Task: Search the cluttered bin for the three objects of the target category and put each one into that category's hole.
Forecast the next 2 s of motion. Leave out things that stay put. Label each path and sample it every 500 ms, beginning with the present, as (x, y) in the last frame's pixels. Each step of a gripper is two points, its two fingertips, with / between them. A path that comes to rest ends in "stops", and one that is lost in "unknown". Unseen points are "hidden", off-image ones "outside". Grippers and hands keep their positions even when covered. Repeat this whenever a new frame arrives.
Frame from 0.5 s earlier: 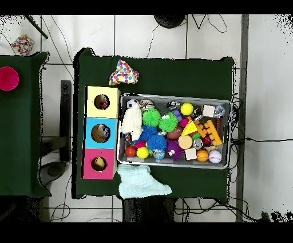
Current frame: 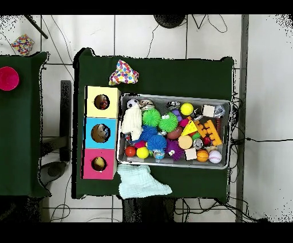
gripper: (280, 231)/outside (286, 238)/outside outside outside (279, 231)/(290, 239)

